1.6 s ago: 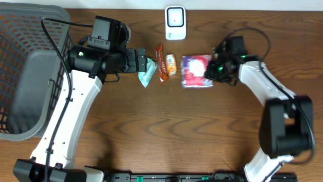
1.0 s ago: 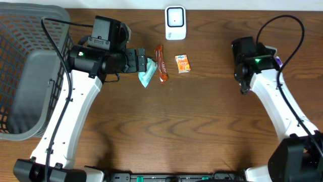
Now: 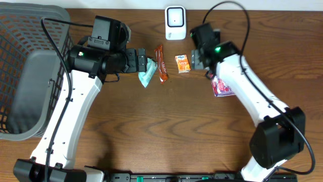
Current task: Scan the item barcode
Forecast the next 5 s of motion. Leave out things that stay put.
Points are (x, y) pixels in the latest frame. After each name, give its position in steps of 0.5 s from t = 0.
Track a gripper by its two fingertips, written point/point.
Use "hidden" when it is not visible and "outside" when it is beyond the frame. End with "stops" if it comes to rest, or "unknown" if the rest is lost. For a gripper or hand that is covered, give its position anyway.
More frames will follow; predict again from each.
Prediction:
purple and red packet: (228, 79) (228, 79) (228, 79) (235, 76) (243, 72) (245, 71) (221, 72) (216, 72) (216, 72) (215, 57) (193, 10)
robot's right gripper: (200, 58)/(223, 58) (240, 62)/(262, 64) (235, 77)/(247, 83) (231, 84)/(236, 87) (256, 70)/(256, 70) (247, 74)/(249, 74) (200, 62)/(223, 62) (227, 59)/(250, 61) (220, 76)/(232, 80) (219, 60)/(219, 60) (195, 14)/(195, 14)

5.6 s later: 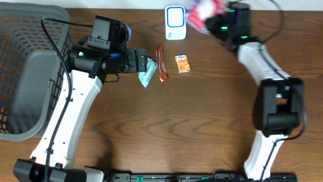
purple and red packet: (204, 15) (247, 26) (278, 36) (276, 42) stops
small orange tissue pack: (183, 64) (183, 64) (183, 64) (183, 64) (183, 64) (183, 64) hidden hidden (189, 71) (200, 77) (210, 77)
robot's right gripper: (208, 21)/(208, 21) (285, 38)/(285, 38) (277, 21)/(281, 39) (242, 24)/(250, 34) (174, 58)/(192, 55) (172, 63)/(189, 59) (175, 63)/(187, 59) (181, 65)/(182, 64) (187, 61)/(187, 61) (205, 76)/(207, 77) (220, 66)/(225, 69)

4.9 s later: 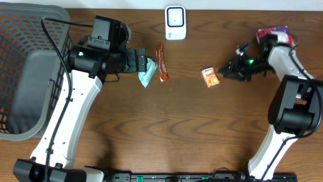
small orange tissue pack: (210, 77) (210, 77) (208, 76) (205, 23) hidden hidden (255, 50) hidden (254, 50) stops
red snack bar: (161, 64) (161, 64) (161, 64) (161, 64) (161, 64) (161, 64) (161, 64) (161, 64) (161, 64) (163, 66) (180, 73)
robot's right gripper: (220, 71)/(224, 74) (214, 72)/(222, 74) (211, 77)/(211, 77) (207, 25)/(207, 25) (180, 18)/(180, 18) (223, 20)/(223, 20) (246, 43)/(268, 45) (210, 32)/(231, 35) (156, 62)/(174, 63) (163, 72)/(165, 72) (185, 77)/(185, 77)

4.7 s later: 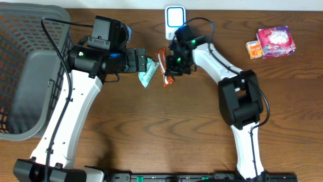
red snack bar: (165, 67) (191, 76) (199, 79) (199, 79) (199, 79) (199, 79) (201, 75) (201, 72) (197, 75) (202, 85) (203, 86)
robot's right gripper: (166, 74)/(166, 74) (198, 84)/(198, 84) (196, 72)/(214, 75) (191, 70)/(206, 68) (191, 75)/(204, 71) (193, 80)/(202, 76) (197, 76)/(202, 74) (200, 75)/(200, 75) (196, 68)/(196, 68) (213, 76)/(218, 80) (199, 80)/(215, 81)

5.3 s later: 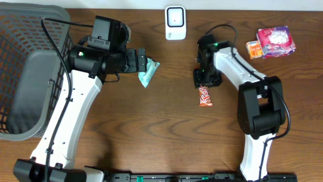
red snack bar: (203, 86) (196, 58) (179, 11) (204, 26) (238, 45) (246, 50) (246, 50) hidden (246, 50) stops
robot's right gripper: (197, 87)/(207, 87) (199, 71)/(199, 71) (178, 11)/(178, 11) (195, 18)/(195, 18) (245, 48)/(251, 47) (245, 31)/(268, 35) (198, 30)/(218, 29) (198, 43)/(223, 40) (217, 56)/(243, 54) stops

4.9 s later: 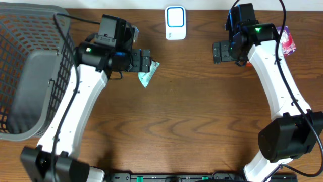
light teal packet: (148, 71) (148, 71) (148, 71) (151, 73) (146, 75) (157, 82) (163, 84) (166, 85) stops
robot's left gripper: (124, 60)/(150, 61) (126, 62)/(145, 63) (136, 70)/(149, 70) (148, 75)/(149, 75) (142, 74)/(143, 74) (155, 77)/(156, 77) (168, 90)/(180, 93) (141, 71)/(165, 71) (106, 77)/(131, 72) (92, 81)/(117, 73) (92, 81)/(117, 73)
robot's right gripper: (217, 56)/(243, 54) (217, 56)/(243, 54) (217, 56)/(243, 54) (217, 56)/(243, 54) (217, 56)/(243, 54) (217, 56)/(243, 54) (217, 56)/(243, 54) (217, 56)/(243, 54) (214, 56)/(240, 55) (181, 54)/(202, 54) (155, 77)/(176, 75)

